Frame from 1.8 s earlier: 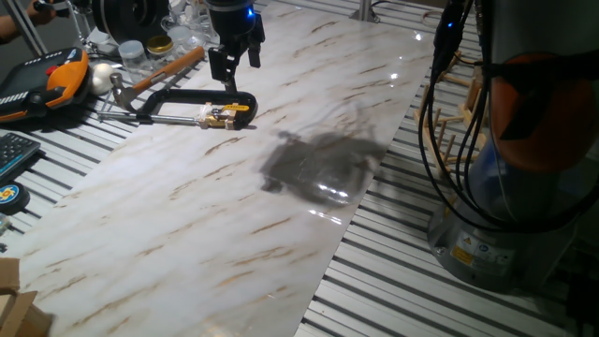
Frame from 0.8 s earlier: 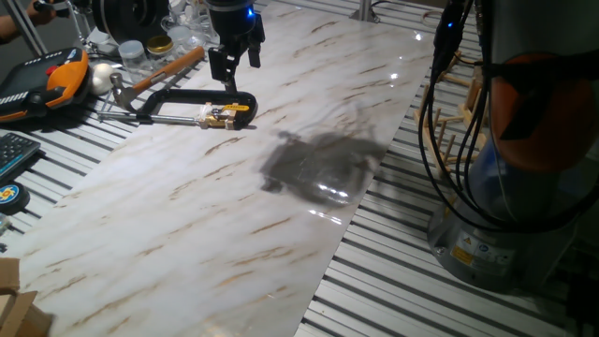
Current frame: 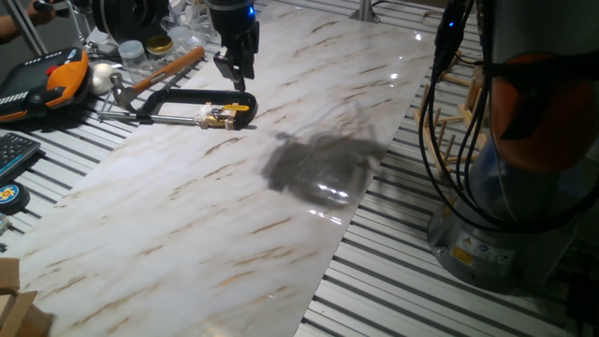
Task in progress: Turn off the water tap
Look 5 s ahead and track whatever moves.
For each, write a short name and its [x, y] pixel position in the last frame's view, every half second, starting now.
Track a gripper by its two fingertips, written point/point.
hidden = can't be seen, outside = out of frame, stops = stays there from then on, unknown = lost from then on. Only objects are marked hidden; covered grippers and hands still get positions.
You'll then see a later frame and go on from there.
gripper: [239, 88]/[249, 76] [244, 85]/[246, 83] [246, 90]/[246, 90] [248, 95]/[248, 95] [253, 98]/[253, 98] [253, 101]/[253, 101] [254, 102]/[254, 102] [254, 102]/[254, 102] [254, 102]/[254, 102] [255, 102]/[255, 102] [250, 98]/[250, 98]

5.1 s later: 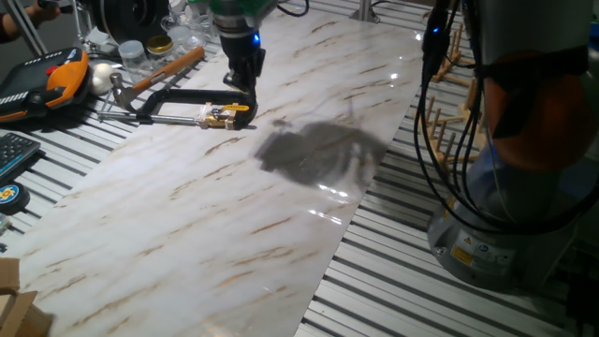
gripper: [250, 98]/[250, 98] [238, 85]/[238, 85] [235, 82]/[235, 82] [238, 83]/[238, 83] [241, 86]/[241, 86] [243, 88]/[243, 88] [244, 90]/[244, 90] [244, 89]/[244, 89] [242, 89]/[242, 89] [243, 91]/[243, 91] [244, 94]/[244, 94]

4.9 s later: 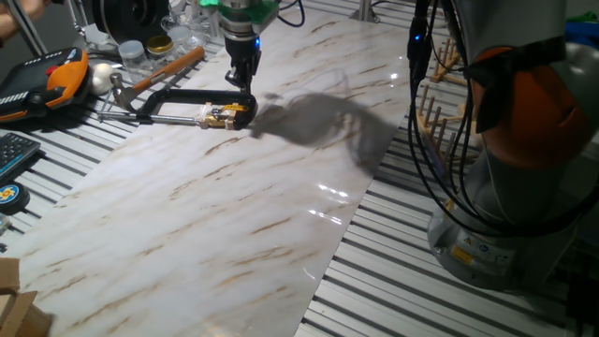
gripper: [244, 93]/[244, 93] [246, 96]/[246, 96] [246, 99]/[246, 99] [245, 101]/[245, 101] [245, 102]/[245, 102] [245, 103]/[245, 103] [245, 104]/[245, 104] stops

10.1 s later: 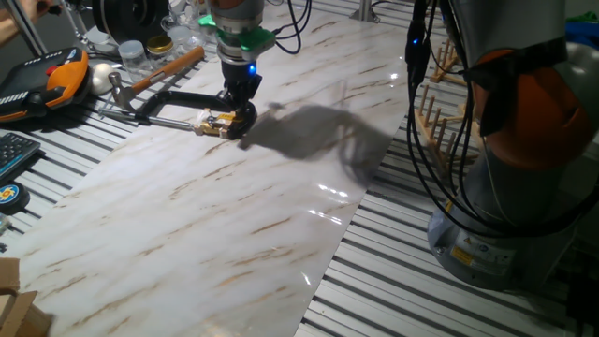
brass tap with yellow lever: [216, 124] [214, 127] [214, 128] [212, 130] [210, 132] [209, 133] [209, 134] [208, 135] stops
gripper: [239, 115]/[239, 115] [237, 117]/[237, 117] [236, 119]/[236, 119] [235, 121]/[235, 121] [235, 125]/[235, 125] [233, 127]/[233, 127] [236, 123]/[236, 123] [231, 129]/[231, 129] [225, 137]/[225, 137] [223, 141]/[223, 141] [220, 144]/[220, 144]

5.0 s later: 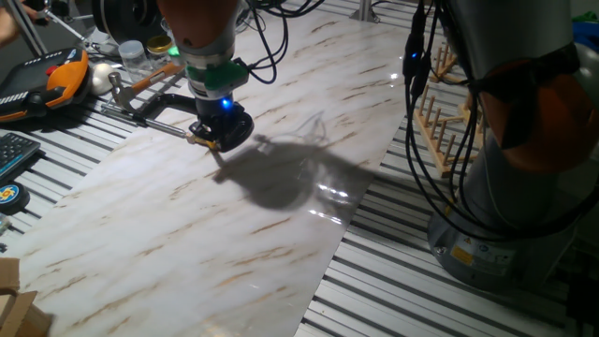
gripper: [221, 144]/[221, 144] [216, 147]/[216, 147] [213, 147]/[213, 147] [209, 148]/[209, 148] [208, 146]/[208, 146] [208, 147]/[208, 147] [208, 147]/[208, 147] [206, 148]/[206, 148] [200, 150]/[200, 150] [195, 150]/[195, 150] [192, 149]/[192, 149]

